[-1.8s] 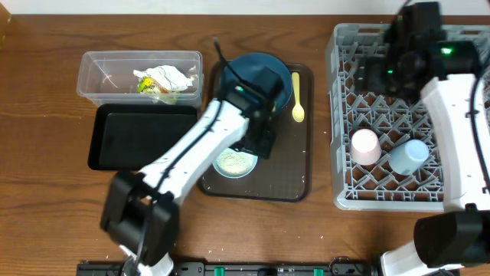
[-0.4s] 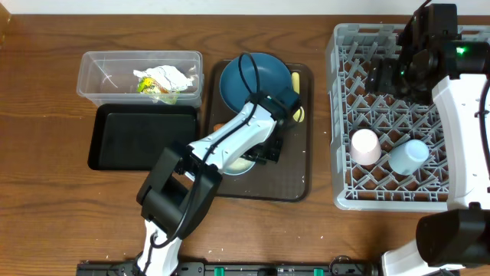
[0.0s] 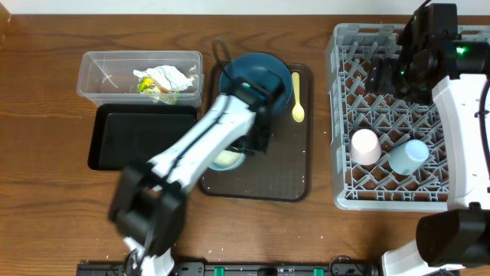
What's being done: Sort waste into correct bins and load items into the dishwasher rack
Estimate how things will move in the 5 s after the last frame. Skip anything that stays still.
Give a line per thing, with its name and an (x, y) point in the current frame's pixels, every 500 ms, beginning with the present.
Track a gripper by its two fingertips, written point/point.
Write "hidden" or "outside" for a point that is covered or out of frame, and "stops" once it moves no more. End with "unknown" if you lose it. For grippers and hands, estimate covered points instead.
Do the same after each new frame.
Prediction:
small light blue bowl: (226, 150) (180, 130) (156, 121) (157, 120) (161, 116) (161, 111) (156, 104) (154, 104) stops
white rice: (225, 153) (180, 133) (152, 127) (152, 129) (154, 139) (154, 142) (157, 143) stops
robot's left gripper: (244, 151)/(245, 151) (197, 119)/(197, 119) (161, 110)/(162, 110) (157, 109)/(157, 108) (157, 104)/(157, 103) (153, 99)/(153, 99) (144, 91)/(144, 90) (145, 92)/(144, 91) (137, 92)/(136, 91) (138, 98)/(138, 97) (138, 97)/(138, 96)

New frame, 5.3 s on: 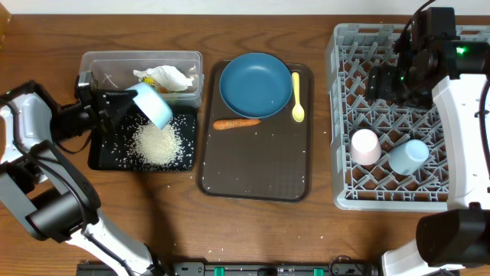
small light blue bowl: (152, 105) (192, 121) (239, 141) (257, 152) (275, 151) (272, 147) (270, 146) (272, 146) (299, 120) (332, 88) (382, 55)
robot's left gripper: (138, 94)/(137, 94) (210, 115)/(210, 115) (261, 153)/(262, 153) (268, 153)/(275, 157) (225, 122)/(243, 123) (170, 104)/(190, 98) (170, 106)/(190, 100) (170, 106)/(190, 100) (170, 106)/(190, 100) (164, 108)/(196, 98) (161, 109)/(197, 97)
robot's right gripper: (366, 92)/(402, 98) (366, 92)/(402, 98) (366, 92)/(401, 98) (366, 92)/(401, 99) (339, 82)/(372, 85) (281, 122)/(307, 118) (285, 134)/(304, 132) (288, 144)/(301, 143) (291, 142)/(291, 142) (303, 112)/(303, 112) (433, 61)/(433, 61)

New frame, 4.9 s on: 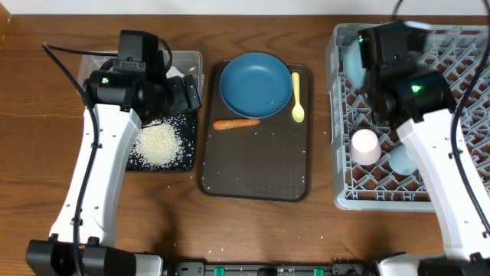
small light blue bowl: (359, 63) (454, 31) (428, 36) (401, 41) (388, 54) (376, 70) (373, 77) stops
orange carrot: (236, 123) (236, 123) (236, 123) (236, 123) (236, 123) (236, 123) (236, 123) (236, 123) (236, 125) (226, 145) (219, 157)
robot's right gripper: (413, 68)/(413, 68) (458, 48)/(458, 48) (425, 40)/(425, 40) (410, 46)/(410, 46) (398, 54)/(400, 54) (353, 56)/(374, 53) (338, 49)/(366, 45) (275, 81)/(296, 81) (282, 102)/(293, 105) (287, 103)/(287, 103) (322, 52)/(322, 52)

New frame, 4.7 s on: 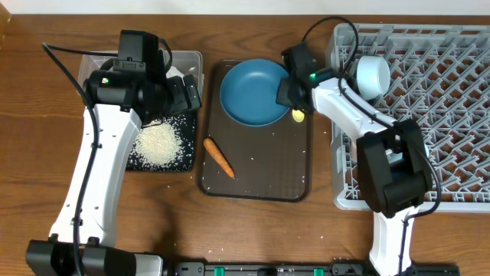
dark blue plate: (256, 92) hidden hidden hidden hidden hidden hidden (418, 83) stops
robot's right gripper: (292, 94)/(292, 94) (390, 29)/(390, 29) outside outside outside (480, 46)/outside (449, 47)/(486, 34) (392, 35)/(442, 23) (324, 45)/(357, 39) (289, 70)/(315, 68) (287, 90)/(306, 90)

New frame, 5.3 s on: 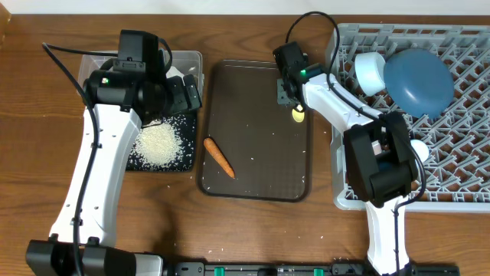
yellow spoon: (297, 98) (294, 98) (295, 103) (309, 79) (358, 83) (364, 79) (349, 92) (345, 103) (345, 108) stops
robot's left gripper: (161, 109)/(197, 97) (161, 109)/(197, 97) (161, 109)/(197, 97) (161, 109)/(197, 97) (161, 109)/(197, 97) (161, 106)/(197, 94) (160, 107)/(196, 94) (160, 113)/(196, 101) (187, 147)/(220, 137) (194, 155)/(222, 144) (203, 161)/(232, 157)
robot's right gripper: (289, 94)/(303, 93) (294, 99)/(299, 99) (297, 106)/(298, 106) (303, 84)/(304, 84) (369, 87)/(370, 87) (362, 86)/(364, 86) (350, 82)/(361, 82) (338, 81)/(367, 80) (336, 73)/(374, 71) stops

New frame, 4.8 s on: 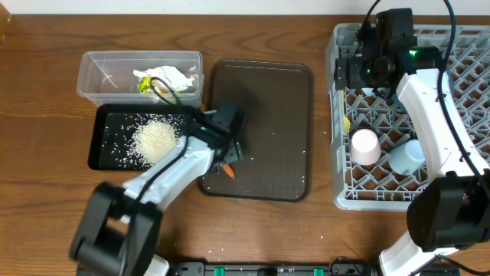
orange carrot: (219, 157) (219, 159) (214, 149) (163, 139) (155, 143) (156, 146) stops
robot's left gripper: (201, 157)/(230, 151) (211, 160)/(225, 158) (211, 143)/(217, 143) (151, 132)/(155, 128) (152, 154)/(157, 141) (148, 117)/(170, 95) (167, 107)/(201, 97) stops
robot's right gripper: (336, 75)/(374, 73) (336, 75)/(374, 73) (336, 75)/(374, 73) (336, 76)/(374, 74) (336, 77)/(374, 75) (336, 77)/(374, 75) (358, 74)/(405, 72) (413, 120)/(481, 119) (418, 136)/(483, 141) (376, 132)/(421, 134) (371, 151)/(410, 158)

